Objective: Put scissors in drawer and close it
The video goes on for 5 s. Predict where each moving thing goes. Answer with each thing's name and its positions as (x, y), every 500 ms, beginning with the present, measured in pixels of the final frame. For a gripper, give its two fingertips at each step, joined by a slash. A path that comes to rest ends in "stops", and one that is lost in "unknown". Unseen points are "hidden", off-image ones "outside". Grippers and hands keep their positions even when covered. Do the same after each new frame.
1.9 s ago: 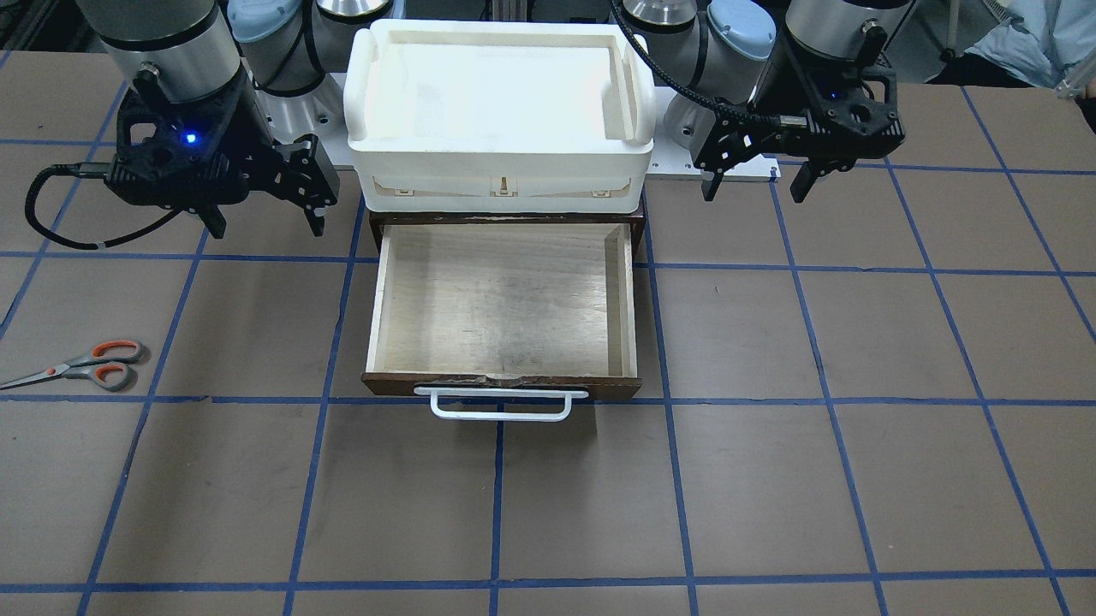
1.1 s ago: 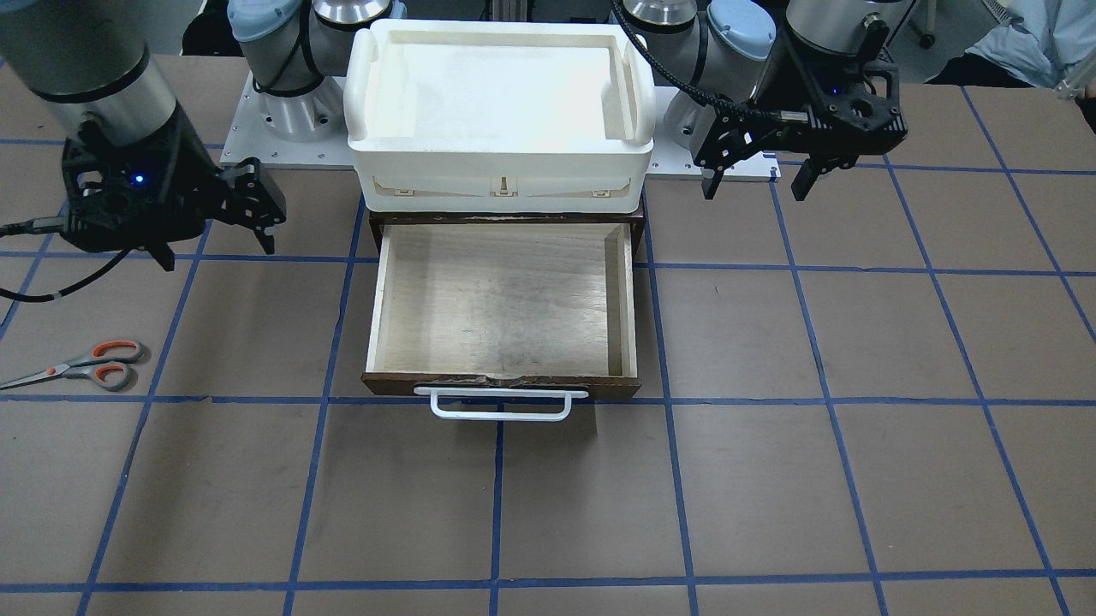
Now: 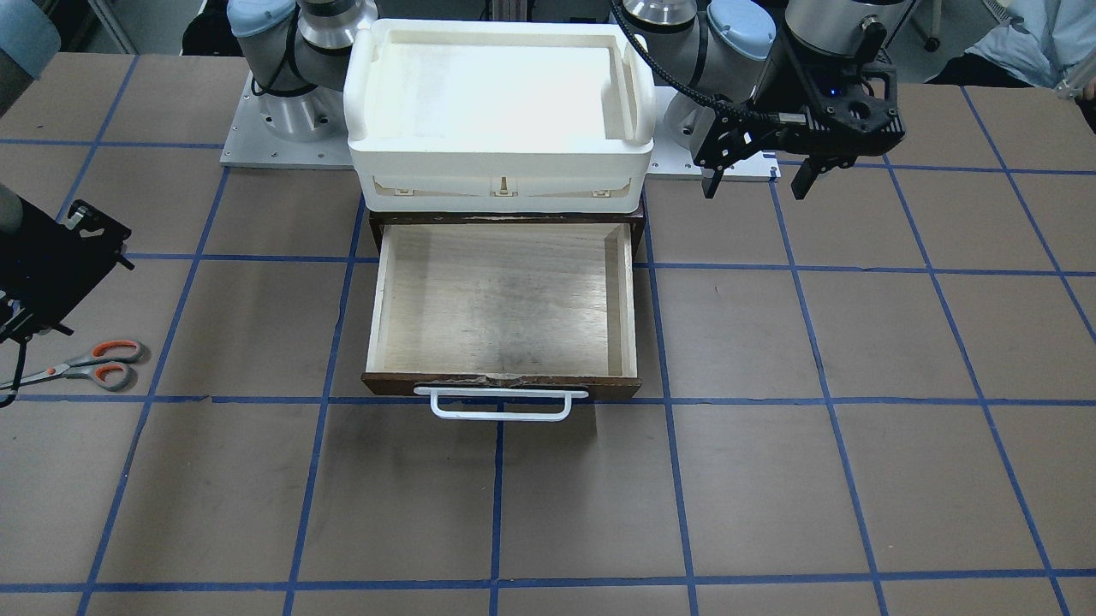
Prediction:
robot's right gripper: (129, 268)/(72, 327) (85, 310)/(43, 372) (77, 285)/(58, 346) (57, 302)/(45, 362) (61, 312)/(62, 368) (66, 324)/(58, 380) (67, 333)/(55, 388) (76, 334)/(64, 389) (81, 335)/(66, 390) stops

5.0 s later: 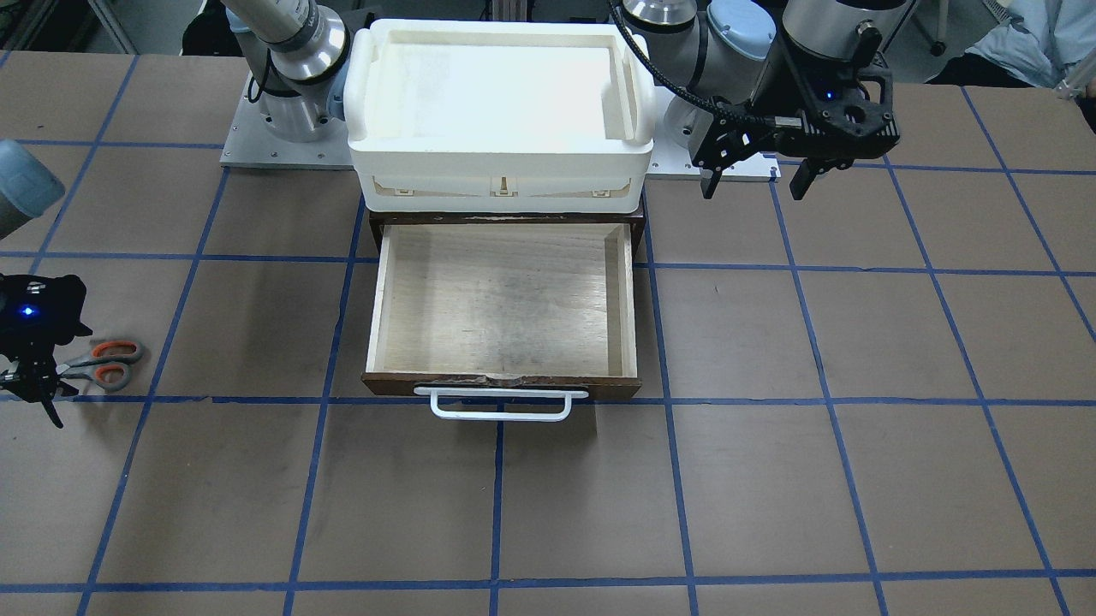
orange and grey scissors: (79, 368) (79, 368) (79, 368) (79, 368) (75, 367) (71, 367) (64, 367) (55, 368) (53, 366) (76, 350) (117, 336)
robot's right gripper: (89, 338)/(74, 393) (89, 338)/(75, 390) (88, 340)/(75, 389) (89, 343)/(77, 389) (84, 348)/(75, 384) (81, 357)/(75, 378) (54, 365)/(48, 384) (40, 364)/(31, 385) (48, 360)/(34, 381) (71, 346)/(53, 367) (110, 322)/(89, 342)

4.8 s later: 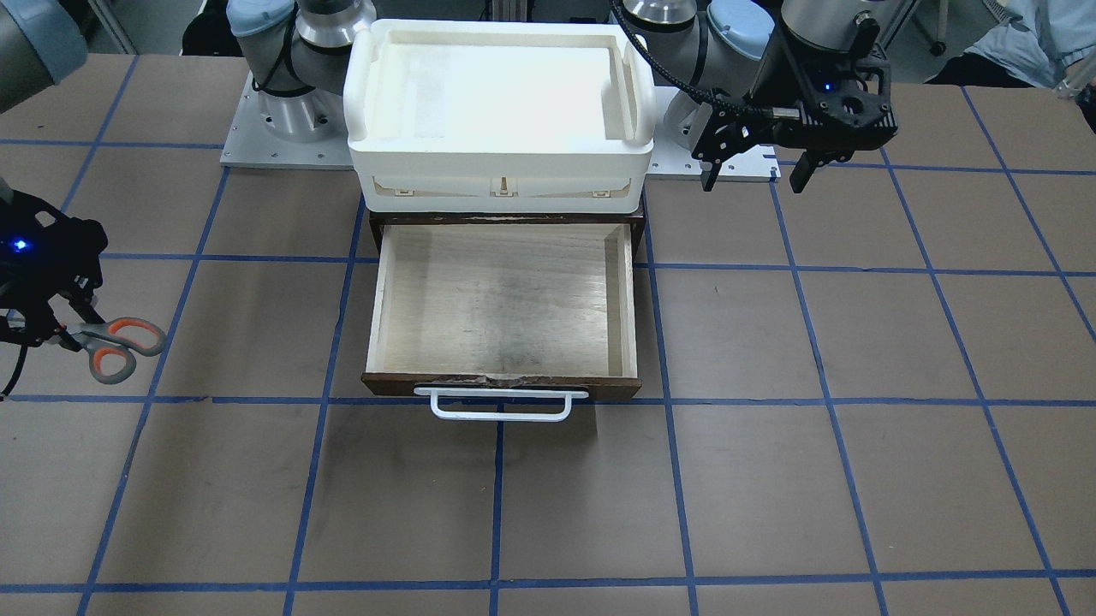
orange and grey scissors: (91, 339) (176, 330) (260, 321) (345, 317) (403, 314) (422, 314) (441, 312) (461, 309) (482, 305) (494, 307) (503, 309)
robot's right gripper: (96, 328)/(75, 349) (167, 314)/(144, 334) (266, 305)/(245, 325) (365, 304)/(348, 323) (405, 302)/(389, 321) (420, 300)/(404, 319) (434, 296)/(419, 315) (442, 296)/(427, 315) (468, 294)/(455, 312) (491, 292)/(482, 311) (497, 300)/(490, 320)

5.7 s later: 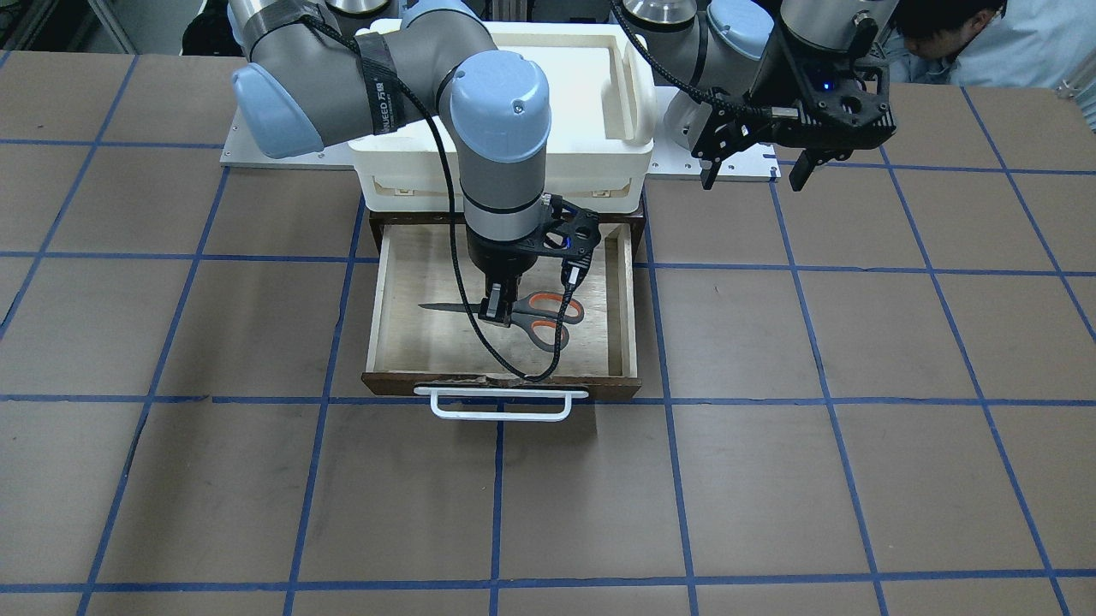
robot's left gripper: (792, 181)/(709, 182) (792, 182)/(709, 183) (795, 183)/(712, 184) (796, 184)/(713, 184) (795, 189)/(712, 189) (796, 194)/(713, 191) (801, 195)/(717, 193) (789, 249)/(704, 251) (690, 357)/(608, 359) (602, 415)/(527, 428) (549, 443)/(475, 453)
robot's right gripper: (510, 301)/(504, 321) (514, 298)/(510, 318) (517, 301)/(514, 321) (518, 307)/(515, 327) (518, 310)/(515, 331) (521, 277)/(512, 321) (493, 237)/(462, 291) (401, 215)/(328, 255) (307, 213)/(215, 225) (270, 225)/(181, 220) (260, 226)/(172, 220)

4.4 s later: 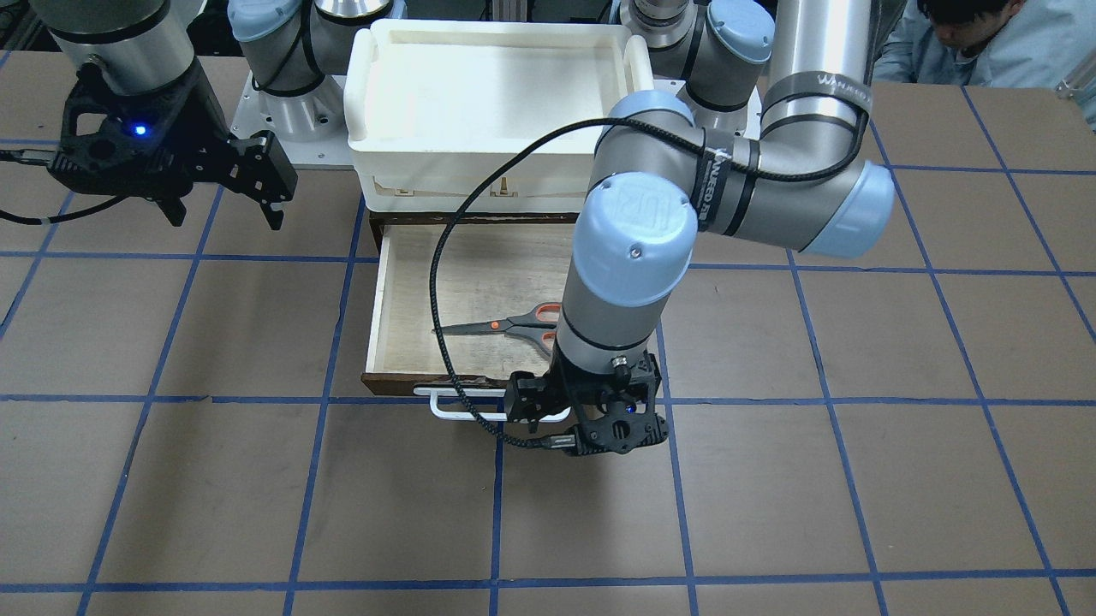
orange and grey scissors: (522, 329) (522, 329) (522, 329) (522, 329) (524, 315) (526, 305) hidden hidden hidden hidden hidden
wooden drawer with white handle: (502, 313) (502, 313) (502, 313) (502, 313) (505, 297) (507, 279) (507, 257) (507, 235) (507, 217) (507, 209) (507, 205)
robot's left gripper: (613, 408)/(537, 419) (552, 440)/(478, 451) (537, 459)/(466, 465) (543, 448)/(475, 451) (551, 416)/(482, 419) (542, 379)/(472, 386) (546, 346)/(479, 355) (546, 311)/(482, 320) (554, 288)/(491, 299) (554, 273)/(494, 283) (545, 263)/(484, 272)

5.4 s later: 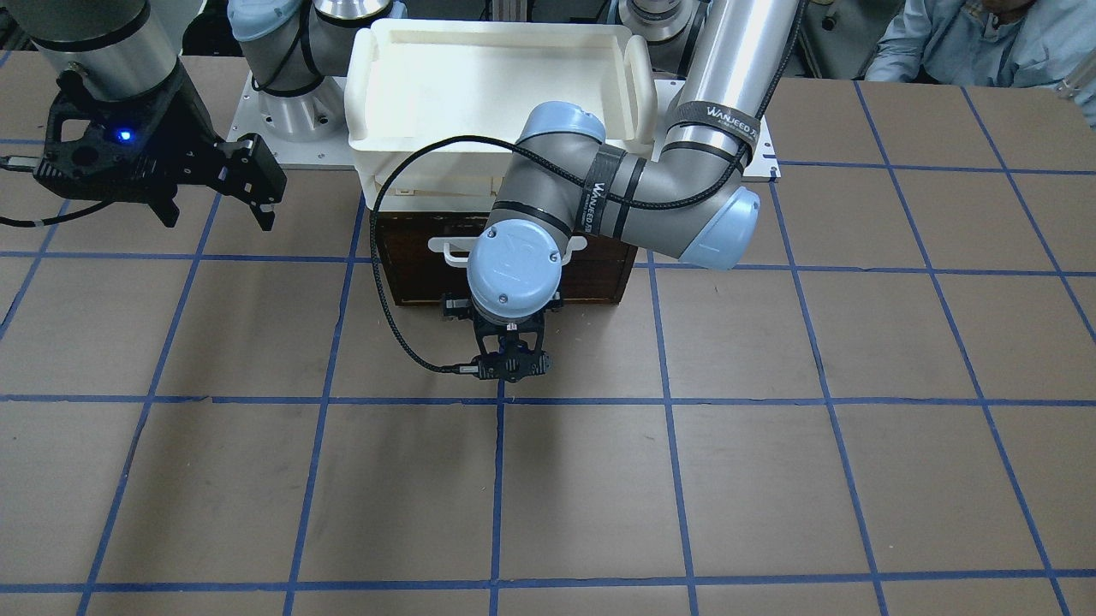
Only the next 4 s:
robot's left gripper: (535, 296)/(472, 302) (547, 313)/(475, 311) (612, 256)/(528, 250) (683, 195)/(595, 192) (727, 182)/(639, 179) (763, 173)/(674, 172) (817, 165)/(727, 164) (824, 181)/(733, 180) (819, 193)/(729, 191)

